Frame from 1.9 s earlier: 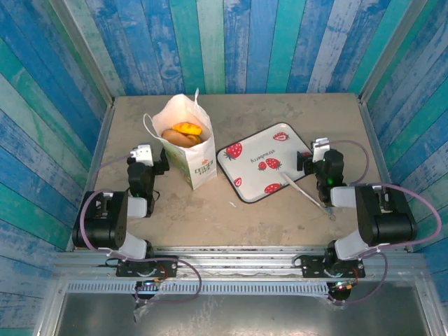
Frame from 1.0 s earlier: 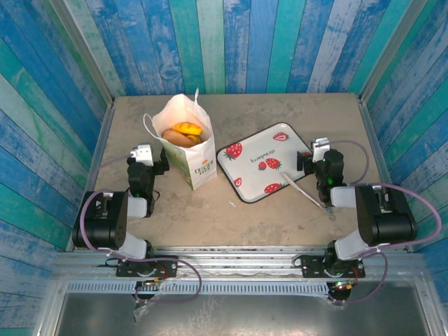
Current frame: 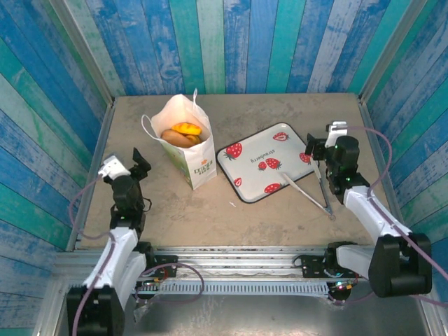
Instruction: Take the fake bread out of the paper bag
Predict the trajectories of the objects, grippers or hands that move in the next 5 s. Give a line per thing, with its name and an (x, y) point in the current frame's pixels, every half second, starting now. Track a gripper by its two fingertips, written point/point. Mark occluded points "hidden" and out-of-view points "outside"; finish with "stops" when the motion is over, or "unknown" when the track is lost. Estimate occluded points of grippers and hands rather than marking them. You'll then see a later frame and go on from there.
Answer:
robot's left gripper: (114, 162)/(135, 149) (105, 167)/(120, 148) (106, 163)/(119, 143) (108, 155)/(122, 137) (123, 143)/(138, 127) (137, 135)/(151, 123) (143, 125)/(149, 120) (149, 109)/(151, 108) (137, 123)/(156, 109) (144, 134)/(161, 117) (155, 143)/(170, 126)
robot's right gripper: (309, 135)/(335, 135) (283, 164)/(309, 159) (264, 199)/(287, 190) (260, 209)/(281, 202) (259, 210)/(279, 204) (260, 213)/(280, 208) (259, 213)/(278, 208) (257, 202)/(276, 199) (253, 199)/(272, 196) (251, 197)/(272, 193) (251, 194)/(273, 189)

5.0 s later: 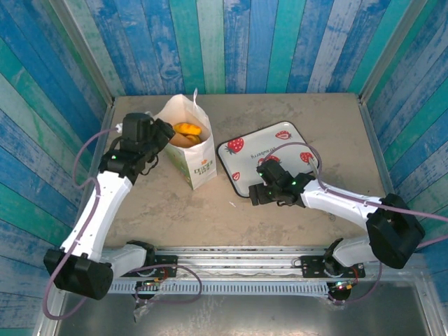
white paper bag: (186, 143) (186, 142) (186, 141) (182, 132) (183, 121) (188, 114) (188, 117) (192, 120) (194, 124) stops
white-tipped tongs: (314, 189) (314, 189) (314, 189) (314, 189) (314, 189) (314, 189) (311, 189) (305, 189) (299, 188) (296, 187) (286, 187)
long brown bread loaf: (178, 139) (177, 137) (177, 136) (176, 125) (179, 115) (184, 111) (184, 115) (186, 118) (188, 121) stops
yellow croissant: (187, 129) (189, 129) (192, 129) (190, 124) (194, 116) (200, 113) (198, 119) (200, 122) (202, 124) stops
round swirl pastry: (193, 140) (192, 140) (191, 140) (185, 133) (185, 125) (190, 121) (188, 125) (190, 127) (190, 129) stops
robot's left gripper: (156, 143)/(170, 126) (161, 142)/(170, 132) (162, 132)/(163, 130) (163, 114)/(163, 114) (165, 94)/(165, 94) (170, 88)/(170, 88) (177, 93)/(177, 93) (180, 95)/(180, 95) (183, 99)/(184, 99) stops
robot's right gripper: (251, 194)/(273, 189) (251, 194)/(273, 189) (252, 194)/(274, 188) (261, 180)/(283, 178) (292, 170)/(316, 174) (309, 183)/(332, 192) (305, 187)/(325, 198) (293, 191)/(313, 199) (286, 198)/(309, 202) (284, 195)/(305, 198) (280, 200)/(297, 199)

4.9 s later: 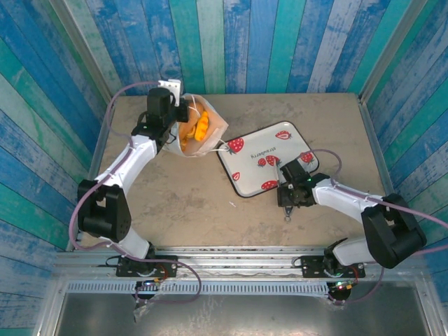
white paper bag: (195, 127) (195, 128) (195, 129) (195, 130) (195, 131) (195, 138) stops
white-tipped tongs: (288, 186) (281, 192) (274, 197) (276, 196) (278, 195) (267, 170) (238, 167) (222, 167) (214, 160) (206, 154) (206, 153)
long brown bread loaf: (188, 123) (188, 124) (188, 125) (188, 126) (188, 126) (188, 132) (189, 132) stops
yellow croissant: (202, 126) (202, 127) (202, 128) (202, 129) (202, 129) (200, 133) stops
robot's left gripper: (183, 100)/(183, 100) (182, 101)/(183, 101) (182, 102)/(183, 102) (182, 102)/(183, 102) (183, 103)/(184, 103) (185, 113)/(187, 113) (188, 115)/(189, 115) (188, 115)/(190, 115) (189, 118)/(190, 118) stops
robot's right gripper: (280, 199)/(299, 199) (272, 207)/(285, 204) (268, 210)/(289, 207) (267, 206)/(287, 203) (273, 205)/(281, 204) (263, 178)/(268, 177) (237, 174)/(242, 173) (223, 175)/(229, 176) (212, 164)/(220, 166) (207, 160)/(216, 163) (203, 156)/(211, 159)

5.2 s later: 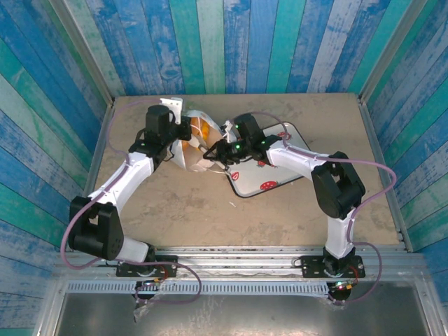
white-tipped tongs: (206, 153) (207, 160) (212, 163) (221, 166) (238, 168) (259, 167) (273, 171) (270, 177) (263, 176) (259, 175) (253, 175)
long brown bread loaf: (191, 135) (193, 136) (195, 141) (200, 143) (218, 140) (240, 138) (252, 149) (247, 162) (241, 165) (239, 166) (237, 168)
robot's right gripper: (205, 157)/(210, 159) (205, 168)/(211, 169) (211, 172)/(216, 173) (218, 172)/(224, 173) (233, 176)/(239, 176) (270, 162)/(276, 162) (279, 172)/(286, 171) (268, 184)/(275, 182) (263, 183)/(269, 181) (257, 182)/(265, 178) (254, 183)/(266, 178)

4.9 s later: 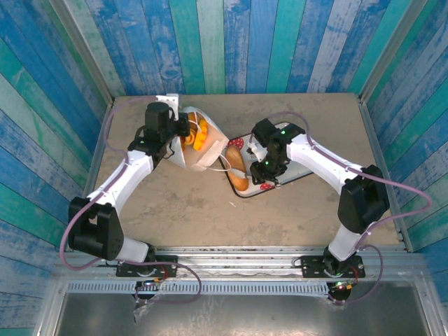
white-tipped tongs: (253, 176) (250, 171) (247, 167) (237, 167) (223, 155) (223, 148) (222, 146) (221, 147) (232, 154) (251, 163) (271, 171)
yellow croissant: (200, 134) (200, 134) (200, 134) (200, 134) (202, 134) (203, 135) (204, 135) (202, 136) (213, 142) (232, 149) (252, 156)
robot's right gripper: (254, 183)/(266, 178) (259, 176)/(270, 171) (262, 169)/(272, 166) (236, 175)/(244, 172) (222, 162)/(231, 162) (222, 154)/(231, 155) (218, 150)/(227, 151) (218, 152)/(223, 152) (220, 154)/(225, 153) (242, 163)/(247, 162) (274, 176)/(280, 175)

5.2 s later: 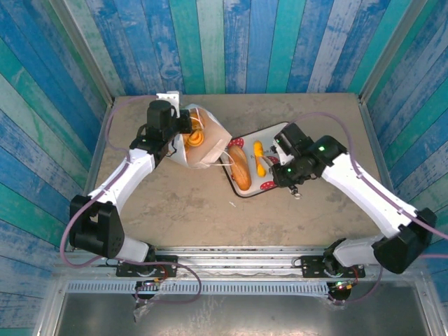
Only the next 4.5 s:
white-tipped tongs: (279, 175) (276, 178) (273, 180) (270, 179) (268, 174) (268, 172) (269, 175) (267, 171) (256, 162) (233, 154)
yellow croissant: (260, 159) (261, 166) (259, 170) stops
robot's right gripper: (275, 181)/(282, 179) (276, 185)/(283, 183) (270, 187)/(280, 184) (268, 188)/(279, 185) (269, 177)/(279, 174) (268, 182)/(277, 180) (269, 189)/(277, 185) (265, 178)/(274, 174) (255, 168)/(263, 166) (230, 164)/(237, 162)

